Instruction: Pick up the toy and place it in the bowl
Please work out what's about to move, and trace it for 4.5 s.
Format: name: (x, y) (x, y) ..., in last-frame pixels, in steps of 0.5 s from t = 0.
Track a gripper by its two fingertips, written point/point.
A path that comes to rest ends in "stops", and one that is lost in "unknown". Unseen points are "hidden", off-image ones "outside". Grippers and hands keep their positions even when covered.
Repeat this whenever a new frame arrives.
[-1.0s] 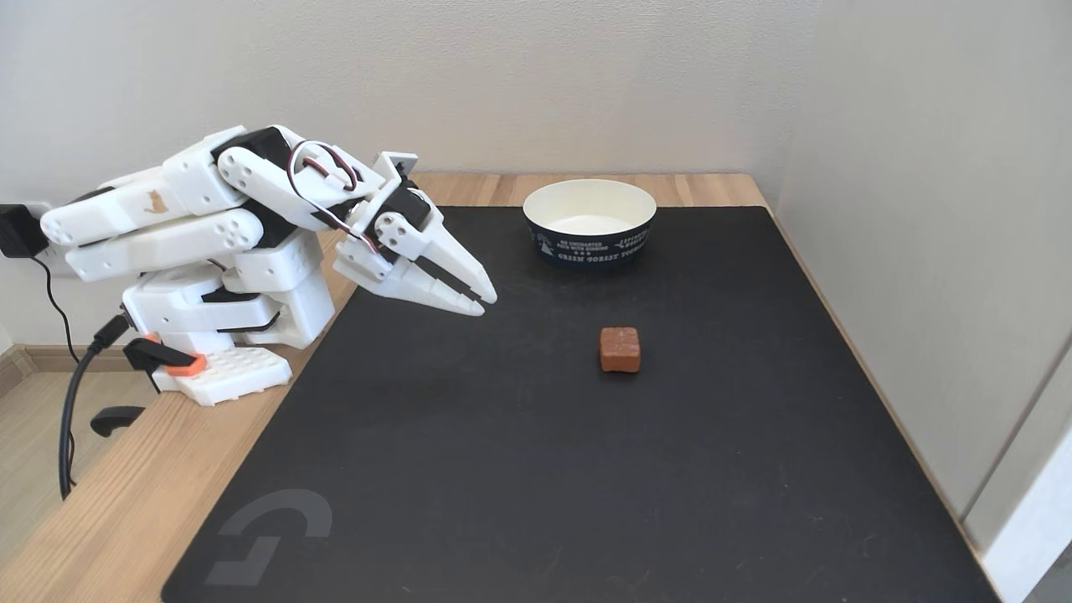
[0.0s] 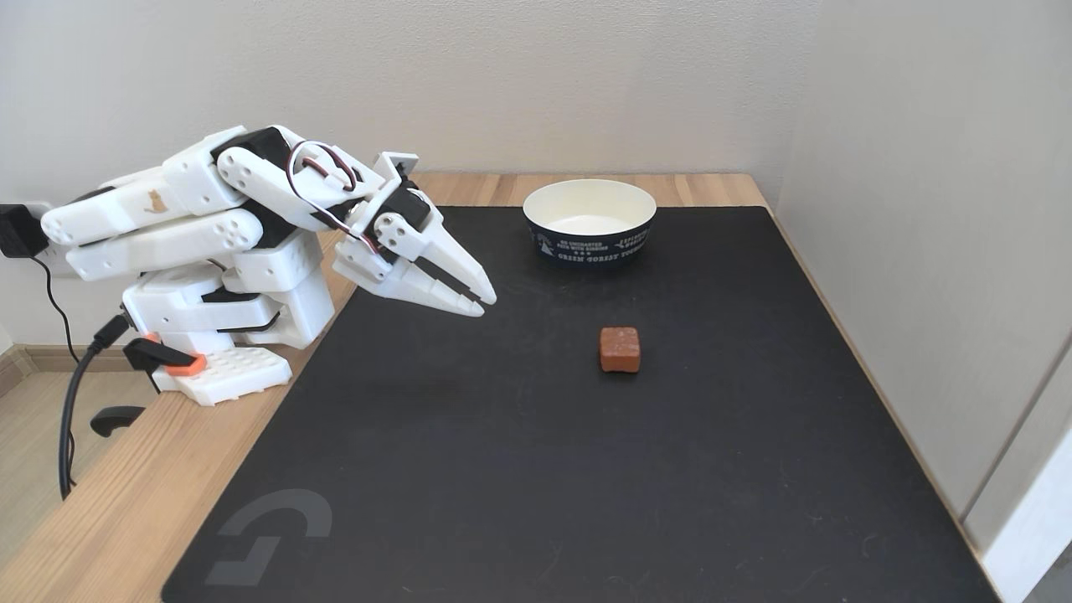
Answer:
small brown block: (620, 350) (620, 350) (620, 350) (620, 350) (620, 350) (620, 350) (610, 350) (655, 286) (600, 136) (608, 207)
gripper: (486, 308)/(487, 307) (486, 308)/(487, 307) (489, 306)/(524, 262) (480, 273)/(513, 227) (534, 276)/(594, 254) (579, 363)/(637, 362) (582, 370)/(609, 369) (642, 300)/(650, 297) (596, 140)/(601, 134) (558, 191)/(568, 178)

